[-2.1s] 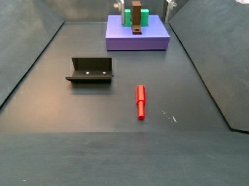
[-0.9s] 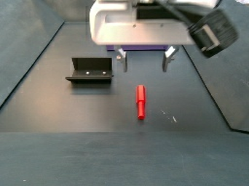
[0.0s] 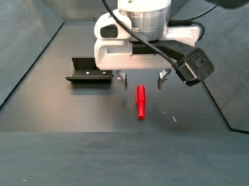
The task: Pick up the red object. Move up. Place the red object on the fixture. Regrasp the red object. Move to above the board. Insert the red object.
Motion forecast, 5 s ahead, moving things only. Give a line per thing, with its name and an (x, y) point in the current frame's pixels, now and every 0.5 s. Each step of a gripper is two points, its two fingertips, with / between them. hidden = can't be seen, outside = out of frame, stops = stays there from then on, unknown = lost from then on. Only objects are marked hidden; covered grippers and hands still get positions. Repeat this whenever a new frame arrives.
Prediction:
red peg: (141, 101) (141, 101) (141, 101) (141, 101) (143, 102) (143, 103) (141, 100) (140, 91) (133, 81) (122, 73) (112, 65)
gripper: (125, 87)/(156, 87) (127, 90)/(157, 90) (128, 92)/(158, 92) (128, 92)/(158, 92) (135, 92)/(148, 92) (136, 93)/(149, 93) (132, 91)/(145, 91) (132, 78)/(146, 78) (127, 72)/(142, 72) (115, 57)/(130, 60) (105, 41)/(120, 46)

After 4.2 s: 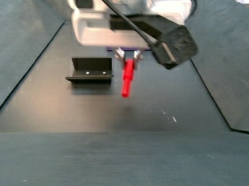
red peg: (128, 77) (118, 70) (109, 62) (99, 54) (97, 53) (90, 60) stops
gripper: (121, 67)/(136, 68) (112, 51)/(127, 55) (102, 36)/(117, 42) (97, 36)/(110, 40) (92, 37)/(105, 40) (84, 46)/(97, 48) (79, 47)/(92, 48) (79, 49)/(92, 50) (75, 49)/(99, 50) (76, 37)/(104, 40) (71, 23)/(100, 26)

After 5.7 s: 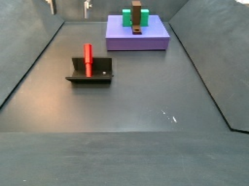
gripper: (53, 12)/(83, 17) (44, 10)/(76, 15) (44, 9)/(77, 13) (57, 23)/(89, 26) (63, 34)/(94, 36) (63, 54)/(93, 54) (70, 62)/(99, 61) (73, 62)/(102, 62) (73, 62)/(102, 61) (74, 62)/(102, 61) (82, 61)/(94, 61)

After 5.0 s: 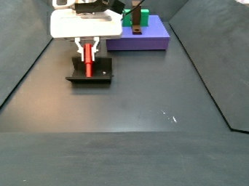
red peg: (88, 59) (88, 59) (88, 59) (90, 59) (81, 11) hidden hidden hidden hidden hidden hidden
gripper: (82, 61)/(94, 61) (82, 60)/(95, 60) (82, 61)/(94, 60) (84, 61)/(96, 60) (72, 10)/(88, 9) outside outside outside outside outside outside

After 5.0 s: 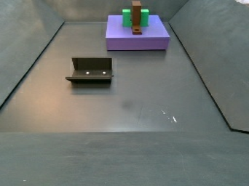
red peg: hidden (132, 1) (135, 6) (137, 10) (137, 10) (137, 10) (138, 12) (138, 16) (138, 22) (137, 26) (137, 28)
gripper: outside outside (127, 5)/(137, 5) (131, 11)/(142, 11) (131, 10)/(142, 10) (129, 10)/(140, 10) (131, 12)/(141, 11) (132, 16)/(141, 15) (132, 21)/(142, 20) (131, 24)/(141, 23) (130, 29)/(140, 27)

